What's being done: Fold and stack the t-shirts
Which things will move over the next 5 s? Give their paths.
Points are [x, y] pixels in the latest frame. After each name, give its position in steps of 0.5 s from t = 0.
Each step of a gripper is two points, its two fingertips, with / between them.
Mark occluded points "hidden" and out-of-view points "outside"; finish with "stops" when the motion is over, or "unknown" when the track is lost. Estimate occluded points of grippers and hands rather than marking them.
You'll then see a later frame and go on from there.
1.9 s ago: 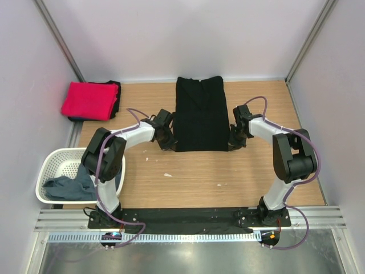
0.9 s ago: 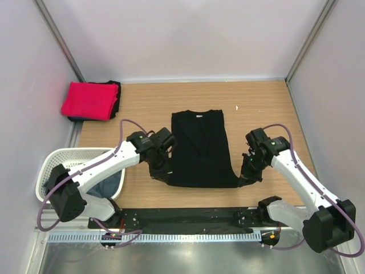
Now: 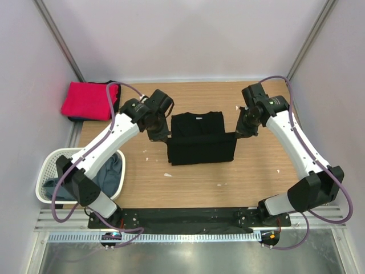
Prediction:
black t-shirt: [200, 139] [201, 138] [202, 134] [201, 131] [201, 128] [202, 127] [202, 127] [202, 127] [203, 127] [203, 126] [184, 125]
robot's left gripper: [165, 140]/[165, 140] [165, 127]/[165, 127] [166, 120]/[167, 120] [166, 114]/[166, 114] [157, 109]/[168, 104] [163, 109]/[175, 103] [167, 126]/[181, 121] [171, 130]/[184, 125] [178, 127]/[188, 120] [183, 124]/[184, 124] [163, 118]/[164, 118]
robot's right gripper: [237, 137]/[237, 137] [236, 125]/[236, 125] [234, 116]/[235, 116] [228, 113]/[228, 113] [222, 102]/[235, 106] [220, 101]/[231, 106] [219, 115]/[235, 121] [223, 119]/[240, 124] [222, 124]/[238, 129] [224, 125]/[241, 130] [232, 118]/[250, 124]

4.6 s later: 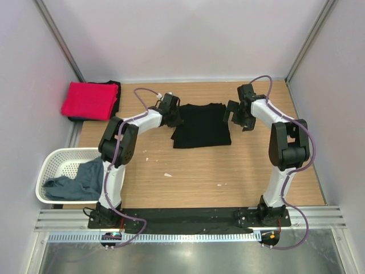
black t-shirt: [201, 126] [178, 125] [153, 118] [130, 109] [114, 103] [106, 100] [103, 98] [103, 98] [102, 99] [100, 100] [93, 99]
robot's left gripper: [180, 124]/[180, 124] [157, 116]/[158, 116] [138, 102]/[138, 102] [114, 93]/[114, 93] [98, 83]/[98, 83] [90, 78]/[91, 79] [85, 76]/[86, 76] [86, 76]/[87, 76] [86, 86]/[86, 86] [83, 86]/[84, 86] [70, 92]/[70, 92]
robot's right gripper: [226, 124]/[243, 130] [233, 117]/[251, 123] [231, 120]/[248, 127] [230, 121]/[247, 127] [228, 117]/[245, 122] [226, 118]/[243, 123] [225, 117]/[242, 122] [224, 117]/[240, 122] stops

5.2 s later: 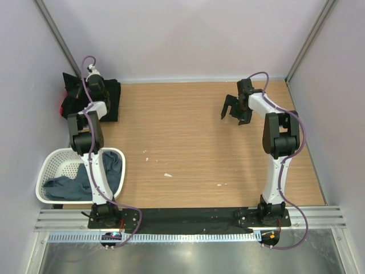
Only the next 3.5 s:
robot's left gripper: [68, 94]/[69, 94] [64, 92]/[65, 92] [64, 97]/[82, 97] [80, 93]/[97, 85] [95, 99]/[110, 91] [101, 91]/[116, 80] [106, 119]/[123, 109] [113, 153]/[128, 142]
robot's right gripper: [222, 118]/[239, 124] [223, 119]/[239, 124] [221, 119]/[237, 125] [220, 122]/[236, 128] [223, 104]/[240, 110] [229, 100]/[247, 106] [245, 109]/[265, 117] [246, 143]/[263, 153]

